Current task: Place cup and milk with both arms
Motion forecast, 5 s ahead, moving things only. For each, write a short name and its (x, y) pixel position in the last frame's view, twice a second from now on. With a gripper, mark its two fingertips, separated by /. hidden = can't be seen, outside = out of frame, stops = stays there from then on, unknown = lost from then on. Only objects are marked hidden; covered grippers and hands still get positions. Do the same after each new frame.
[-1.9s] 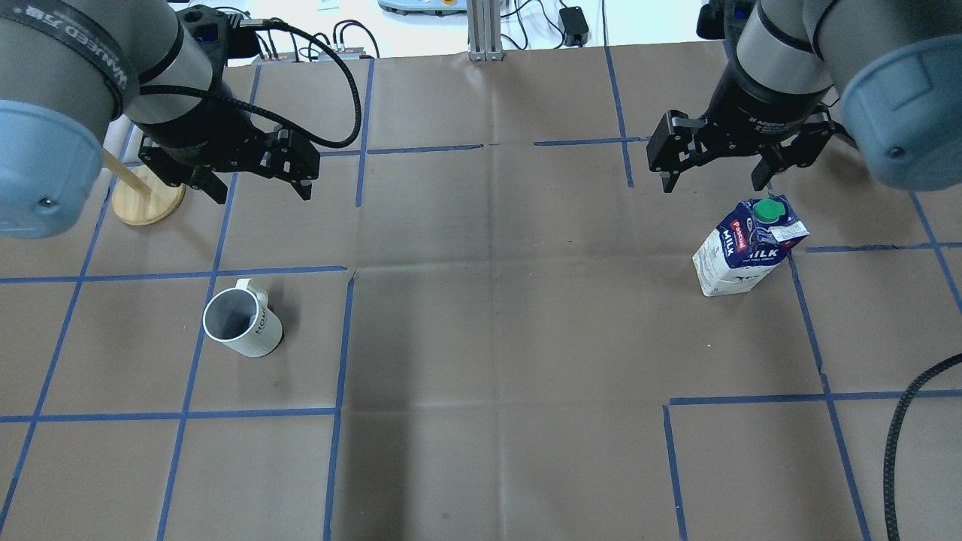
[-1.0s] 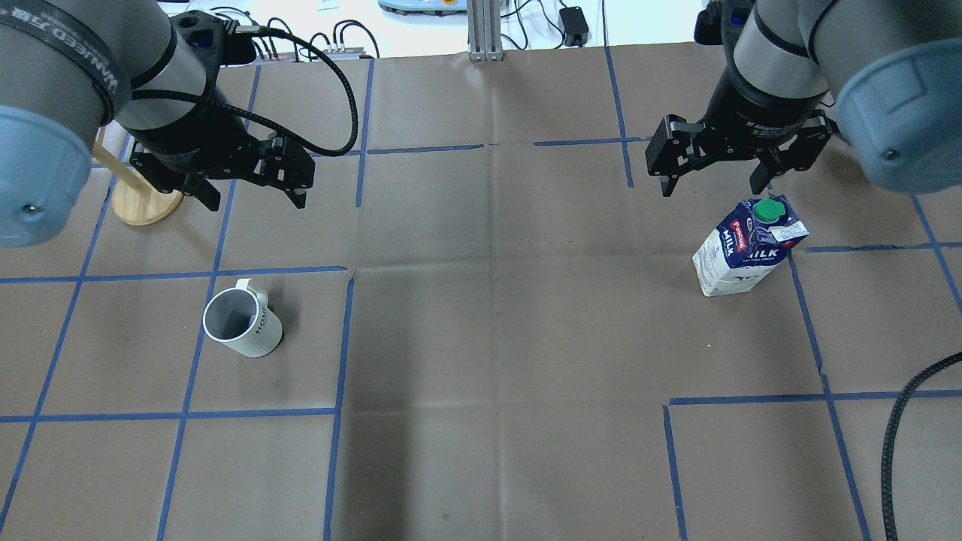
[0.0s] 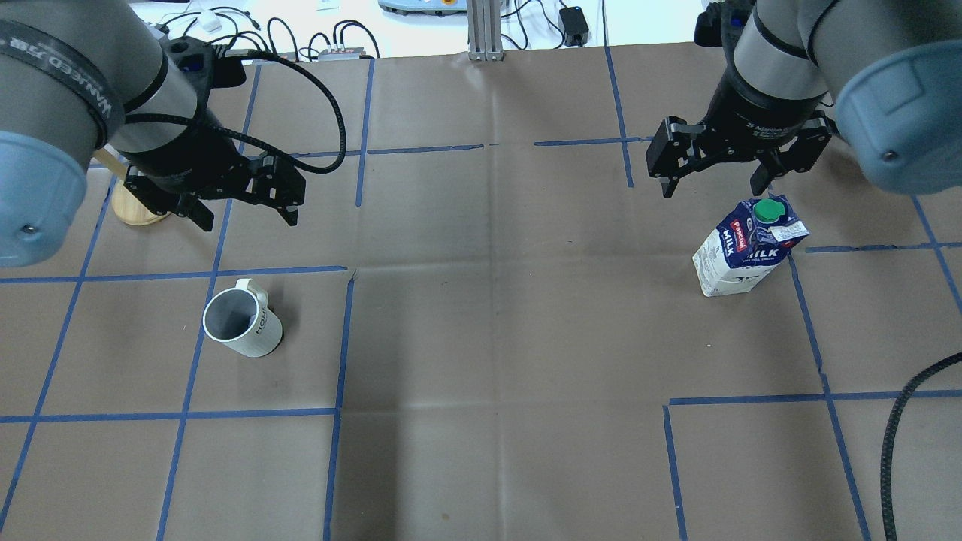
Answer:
white mug: (243, 320) (243, 320) (243, 320) (243, 320) (245, 318) (248, 306) (307, 251) (388, 190) (449, 155) (460, 153) (461, 155)
robot's left gripper: (214, 225)/(291, 219) (190, 277)/(254, 274) (177, 303)/(235, 302) (185, 305)/(240, 306) (199, 318)/(240, 318) (218, 306)/(220, 306) (267, 256)/(268, 256) (360, 182)/(362, 182) (427, 145)/(429, 145) (436, 145)/(438, 145) (435, 149)/(437, 149)

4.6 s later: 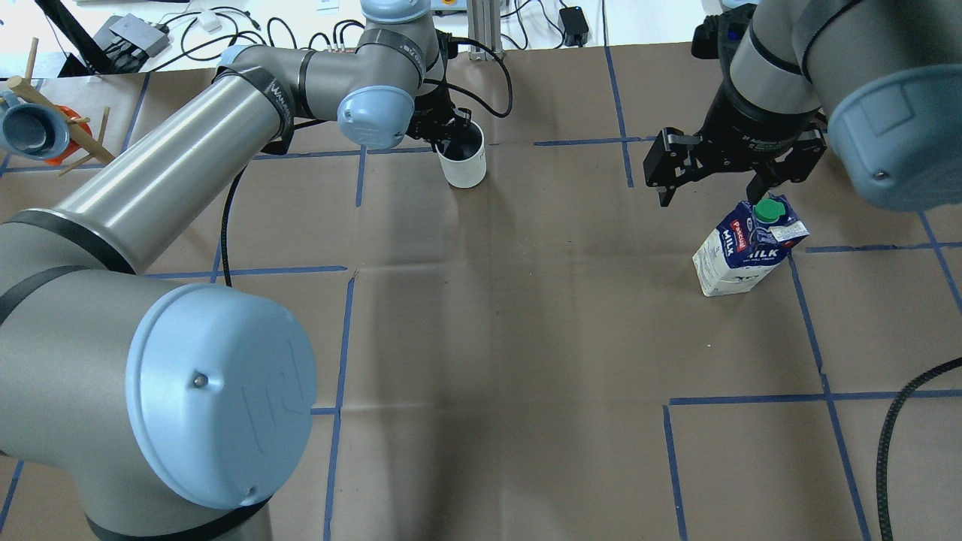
blue and white milk carton: (746, 248) (746, 248) (746, 248) (746, 248) (746, 248) (746, 248) (746, 248) (746, 248) (747, 236) (751, 210) (755, 185)
robot's left gripper: (436, 146)/(437, 146) (435, 150)/(437, 150) (426, 151)/(446, 152) (398, 136)/(452, 136) (342, 133)/(413, 132) (296, 151)/(381, 148) (289, 179)/(373, 175) (286, 175)/(368, 171) stops
robot's right gripper: (666, 199)/(747, 197) (665, 200)/(745, 199) (669, 205)/(748, 204) (735, 190)/(815, 188) (817, 173)/(898, 170) (773, 184)/(846, 181) (740, 212)/(805, 209) (735, 222)/(797, 219) (740, 228)/(785, 226) (754, 213)/(783, 211) (761, 148)/(793, 146)

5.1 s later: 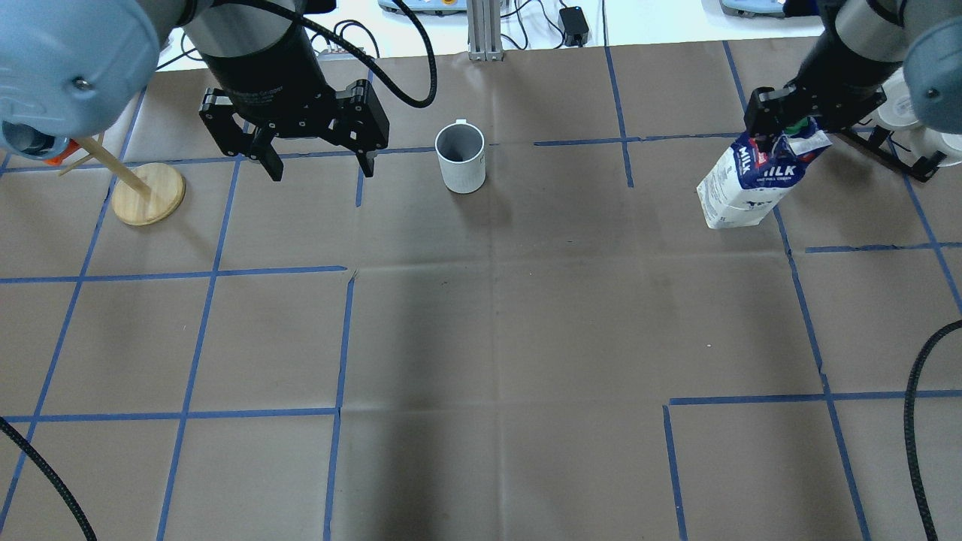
blue and white milk carton: (756, 177) (675, 168) (594, 158) (513, 148) stops
robot's right gripper: (738, 130)/(769, 128) (616, 94)/(645, 94) (528, 99)/(554, 100) (501, 118)/(526, 120) (502, 111)/(541, 114) (506, 89)/(564, 93) (537, 82)/(601, 83) (630, 95)/(706, 92) (667, 171)/(747, 171) (665, 194)/(745, 195) (665, 194)/(745, 195)

